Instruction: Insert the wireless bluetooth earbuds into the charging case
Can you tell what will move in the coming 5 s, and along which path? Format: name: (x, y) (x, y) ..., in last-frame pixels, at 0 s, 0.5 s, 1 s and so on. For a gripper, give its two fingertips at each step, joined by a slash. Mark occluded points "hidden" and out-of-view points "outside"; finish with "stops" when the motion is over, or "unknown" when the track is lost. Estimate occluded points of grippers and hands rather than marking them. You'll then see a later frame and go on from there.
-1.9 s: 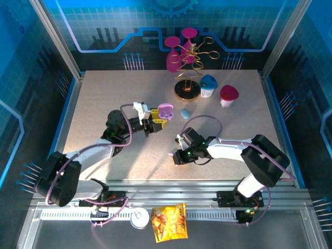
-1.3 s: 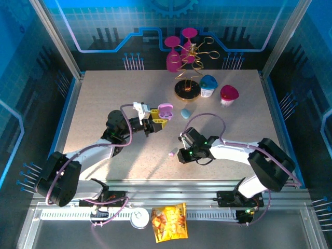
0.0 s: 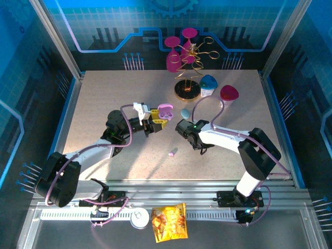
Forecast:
purple charging case: (165, 112) (165, 112) (165, 111) (166, 113) (167, 118) (168, 121) (168, 121) (168, 119) (168, 119) (167, 117) (165, 116)
robot's left gripper: (165, 114)/(167, 120) (165, 114)/(167, 120) (164, 112)/(166, 118) (165, 115)/(167, 120) (166, 119)/(168, 125) (167, 123)/(168, 129) (167, 123)/(168, 129) (167, 122)/(169, 127) (167, 121)/(169, 127) (166, 119)/(168, 124) (164, 117)/(166, 123)
robot's right gripper: (206, 142)/(208, 142) (206, 141)/(208, 141) (204, 138)/(205, 138) (191, 129)/(193, 129) (179, 121)/(180, 120) (174, 120)/(175, 120) (171, 123)/(173, 121) (168, 123)/(175, 118) (183, 122)/(193, 117) (184, 141)/(190, 140) (168, 157)/(174, 157)

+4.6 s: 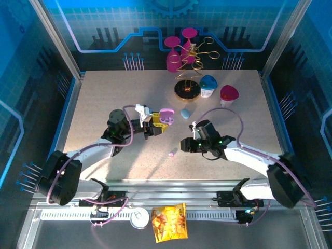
purple charging case: (167, 116) (165, 116) (164, 116) (164, 115) (164, 115) (164, 115) (162, 115) (161, 114) (157, 111) (155, 108) (155, 108)
purple earbud: (170, 120) (168, 119) (168, 119) (168, 118) (167, 118) (167, 118) (166, 118) (164, 116) (161, 113) (158, 110) (158, 109)
robot's left gripper: (166, 118)/(167, 124) (164, 116)/(166, 123) (164, 117)/(166, 123) (164, 117)/(166, 123) (164, 116)/(165, 123) (164, 116)/(165, 123) (162, 116)/(164, 122) (160, 116)/(162, 122) (154, 111)/(158, 116) stops
robot's right gripper: (181, 145)/(187, 145) (167, 158)/(172, 158) (167, 154)/(173, 154) (165, 155)/(171, 154) (167, 155)/(173, 155) (168, 153)/(175, 153) (165, 151)/(171, 150) (164, 149)/(169, 148) (164, 151)/(168, 149) (167, 151)/(169, 150) (171, 145)/(173, 145)

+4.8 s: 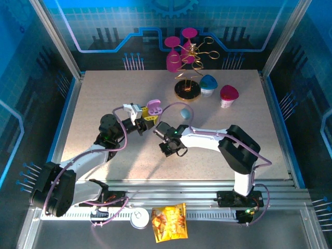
purple charging case: (155, 108) (155, 107) (157, 109) (157, 110) (158, 110) (158, 110) (158, 112) (159, 115) stops
purple earbud: (158, 109) (159, 109) hidden hidden hidden hidden hidden (163, 116) hidden hidden hidden
robot's left gripper: (154, 110)/(157, 115) (154, 109)/(158, 114) (157, 111)/(160, 116) (157, 112)/(160, 117) (157, 112)/(160, 117) (157, 113)/(160, 118) (158, 114)/(161, 119) (158, 117)/(161, 122) (158, 115)/(161, 120) stops
robot's right gripper: (168, 150)/(170, 149) (169, 130)/(171, 129) (157, 114)/(158, 114) (155, 112)/(156, 111) (153, 112)/(156, 111) (154, 112)/(159, 110) (159, 106)/(166, 103) (156, 105)/(163, 103) (160, 114)/(172, 110) (159, 114)/(167, 115) (158, 113)/(160, 114)

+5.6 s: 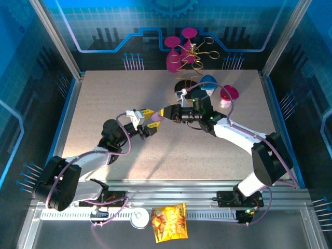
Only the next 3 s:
purple charging case: (158, 116) (169, 121) (181, 126) (192, 131) stops
robot's left gripper: (154, 113)/(160, 122) (154, 115)/(163, 131) (159, 124)/(166, 141) (150, 117)/(161, 132) (112, 114)/(131, 118) (111, 118)/(128, 119) (109, 116)/(126, 116)
robot's right gripper: (160, 114)/(162, 115) (177, 116)/(179, 117) (189, 128)/(192, 129) (192, 121)/(205, 125) (211, 111)/(230, 110) (217, 115)/(235, 114) (216, 117)/(233, 115)

